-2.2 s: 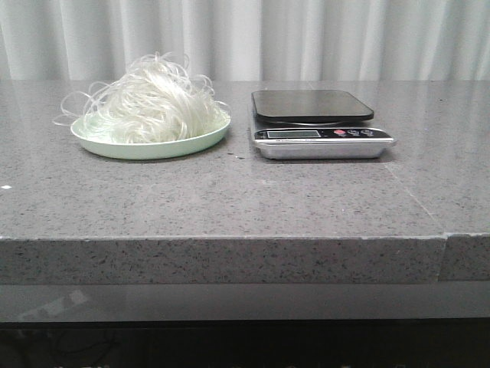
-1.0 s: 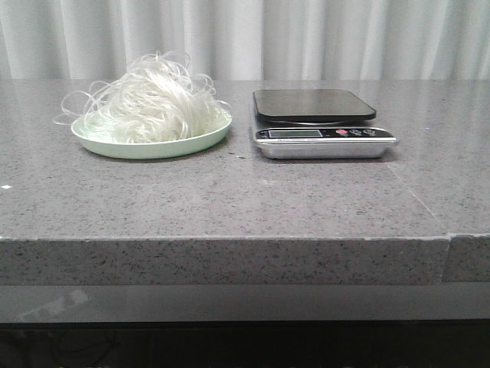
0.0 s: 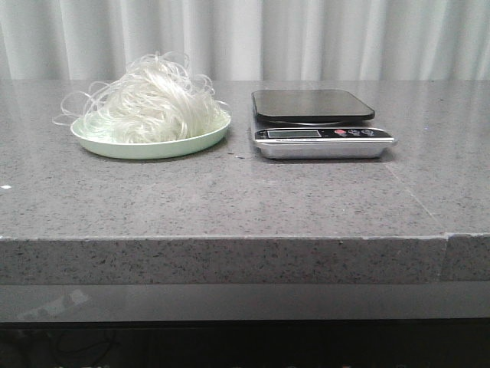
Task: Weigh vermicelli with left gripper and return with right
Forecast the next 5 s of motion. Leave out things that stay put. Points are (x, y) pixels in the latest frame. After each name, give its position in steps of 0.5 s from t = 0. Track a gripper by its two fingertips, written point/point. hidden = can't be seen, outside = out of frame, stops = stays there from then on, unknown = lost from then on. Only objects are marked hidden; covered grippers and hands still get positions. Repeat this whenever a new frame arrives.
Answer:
white vermicelli bundle: (152, 106) (152, 106) (152, 106) (152, 106) (151, 108) (150, 110) (150, 112) (186, 63) (223, 16) (318, 65) (319, 74)
left gripper: outside outside outside (21, 25)/(88, 28) (58, 46)/(115, 49) (104, 72)/(149, 75) (135, 87)/(165, 90) outside outside (305, 17)/(328, 20) (292, 25)/(335, 31)

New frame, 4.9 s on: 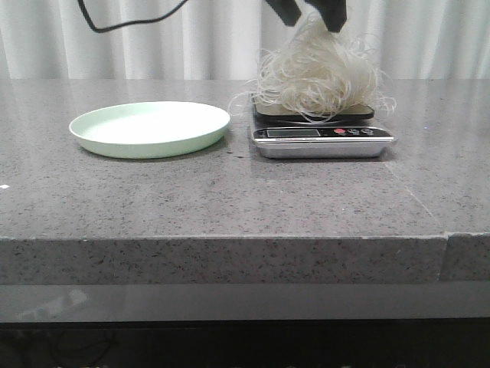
white vermicelli bundle: (318, 74) (322, 74) (322, 74) (322, 77) (323, 79) (323, 82) (323, 69) (300, 17) (205, 16) (165, 53) (167, 93)
right gripper: outside outside outside outside outside (308, 70)/(351, 60) (317, 70)/(343, 61) outside outside outside (146, 52)/(189, 47)

